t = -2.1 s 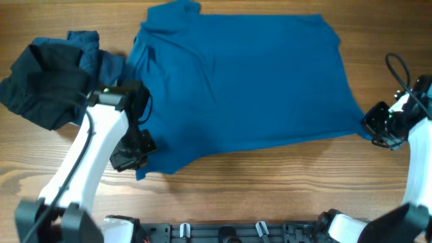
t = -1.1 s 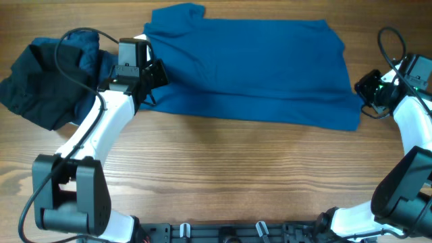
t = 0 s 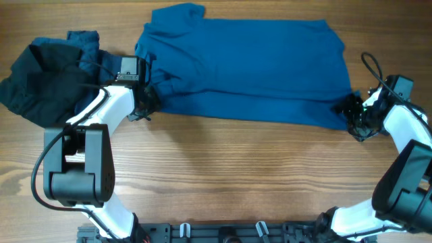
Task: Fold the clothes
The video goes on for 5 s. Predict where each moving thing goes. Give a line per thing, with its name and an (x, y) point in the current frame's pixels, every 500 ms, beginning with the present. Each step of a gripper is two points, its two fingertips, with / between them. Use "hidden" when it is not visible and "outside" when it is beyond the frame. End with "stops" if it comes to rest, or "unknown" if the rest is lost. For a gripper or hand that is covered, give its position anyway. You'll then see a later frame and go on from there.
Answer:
blue polo shirt: (243, 70) (242, 70) (242, 70) (242, 70) (251, 74) (256, 77) (256, 82) (255, 89) (248, 93) stops
robot's left gripper: (146, 111)/(155, 107) (151, 122)/(151, 122) (150, 126)/(162, 120) (150, 126)/(162, 120) (137, 137)/(155, 127) (145, 117)/(145, 117) (137, 115)/(161, 105) (148, 137)/(148, 137) (123, 144)/(156, 133) (142, 42)/(174, 34) (170, 23)/(191, 24)
robot's right gripper: (331, 108)/(346, 127) (365, 138)/(365, 139) (351, 123)/(360, 139) (355, 124)/(355, 124) (378, 135)/(378, 135) (383, 138)/(383, 138) (382, 139)/(382, 139) (385, 140)/(385, 140) (391, 107)/(398, 122) (352, 51)/(363, 61) (328, 78)/(343, 88)

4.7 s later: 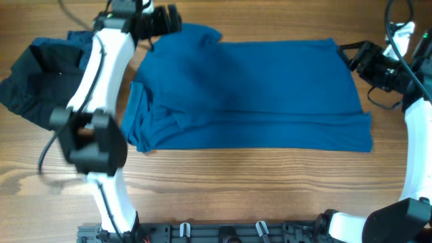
blue polo shirt: (246, 93) (247, 94) (249, 97) (251, 99) (251, 99) (251, 101) (251, 105) (250, 111) (249, 117) stops
robot's left gripper: (153, 24)/(183, 18) (178, 27)/(196, 29) (179, 13)/(179, 13) (181, 53)/(181, 53) (179, 56)/(180, 56) (179, 56)/(179, 56) (172, 58)/(172, 58) (169, 95)/(169, 95) (163, 116)/(170, 116) (152, 116)/(163, 115) (126, 93)/(164, 86)
robot's right gripper: (336, 51)/(349, 61) (329, 82)/(344, 92) (341, 61)/(361, 71) (339, 41)/(355, 52) (321, 27)/(333, 38) (321, 44)/(325, 46) (355, 35)/(355, 35) (349, 84)/(349, 84) (355, 97)/(357, 98) (357, 87)/(386, 103) (350, 112)/(372, 128)

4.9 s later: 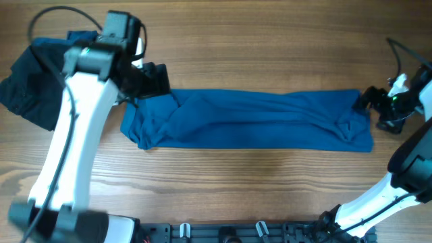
blue polo shirt: (247, 119) (246, 120) (261, 118) (250, 118) (234, 118) (231, 118) (230, 119) (231, 119) (232, 119) (235, 119) (236, 121)
robot's left gripper: (130, 94)/(166, 88) (121, 91)/(160, 84) (116, 92)/(156, 85) (116, 92)/(156, 85) (116, 94)/(156, 87) (114, 106)/(154, 97) (139, 126)/(171, 113) (141, 129)/(168, 120) (162, 118)/(183, 115) (172, 120)/(188, 120) (190, 121)/(191, 121)
robot's right gripper: (353, 108)/(375, 125) (350, 126)/(350, 126) (376, 108)/(377, 109) (280, 113)/(280, 113) (253, 114)/(263, 114) (248, 118)/(248, 117) (259, 101)/(271, 97) (268, 106)/(282, 104) (269, 108)/(282, 106) stops

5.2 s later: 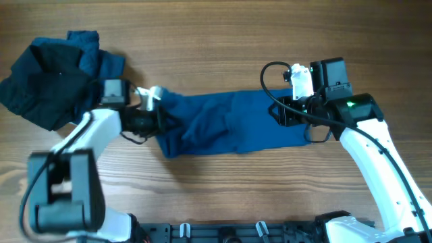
blue polo shirt: (232, 122) (196, 111) (219, 119) (216, 114) (215, 114) (214, 113) (217, 113) (220, 113) (224, 113) (230, 112) (233, 112)
robot's left gripper: (178, 124)/(178, 124) (181, 96)/(182, 96) (228, 108)/(238, 109) (216, 99)/(246, 104) (166, 88)/(171, 87) (160, 91)/(175, 88) (183, 108)/(194, 107) (185, 122)/(198, 121) (190, 120)/(205, 118) (191, 121)/(209, 119) (190, 114)/(211, 112)
robot's right gripper: (270, 110)/(282, 108) (270, 110)/(282, 108) (270, 111)/(282, 109) (269, 110)/(283, 108) (223, 119)/(238, 113) (246, 115)/(247, 115) (254, 119)/(254, 119) (264, 121)/(265, 121) (239, 116)/(239, 116) (253, 126)/(254, 126) (239, 87)/(240, 87)

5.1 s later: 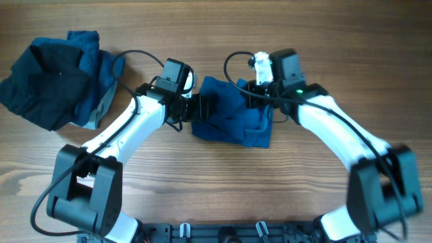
blue polo shirt: (233, 112) (237, 113) (241, 113) (246, 115) (240, 102) (123, 41) (47, 78) (43, 82) (45, 95) (52, 171) (53, 194)
black garment: (45, 86) (45, 86) (45, 86) (45, 86) (45, 86) (45, 86) (45, 90) (45, 93) hidden (41, 134) (41, 134)
dark blue folded garment: (78, 76) (78, 76) (78, 76) (78, 76) (78, 76) (78, 76) (78, 76) (77, 76) (73, 77) (69, 81) (67, 81)
robot's left gripper: (189, 115)/(211, 112) (178, 101)/(204, 94) (207, 107)/(225, 100) (236, 113)/(237, 113) (231, 96)/(232, 96) (115, 40)/(117, 40) (26, 87)/(26, 84) (22, 117)/(27, 90) outside (60, 92)/(60, 92) (44, 93)/(63, 74)
robot's right gripper: (242, 93)/(242, 93) (255, 108)/(255, 108) (259, 109)/(259, 109) (261, 110)/(261, 110) (285, 97)/(285, 97) (290, 99)/(291, 99) (290, 102)/(291, 102) stops

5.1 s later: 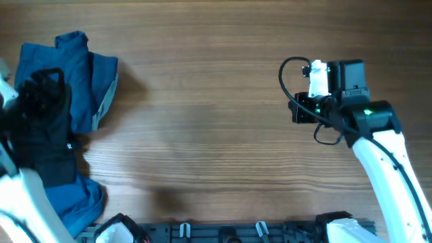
robot's left gripper: (39, 90)/(62, 71) (80, 135)/(118, 127) (72, 139)/(112, 129) (71, 139)/(112, 129) (71, 139)/(112, 129) (71, 139)/(112, 129) (71, 139)/(112, 129) (71, 139)/(112, 129) (77, 121)/(122, 120) (119, 112)/(159, 126) (126, 123)/(162, 134)
robot's right gripper: (290, 104)/(292, 104) (305, 108)/(345, 95) (306, 120)/(347, 106) (317, 109)/(359, 104) (333, 127)/(380, 124) (305, 133)/(340, 129) (295, 135)/(329, 128) stops

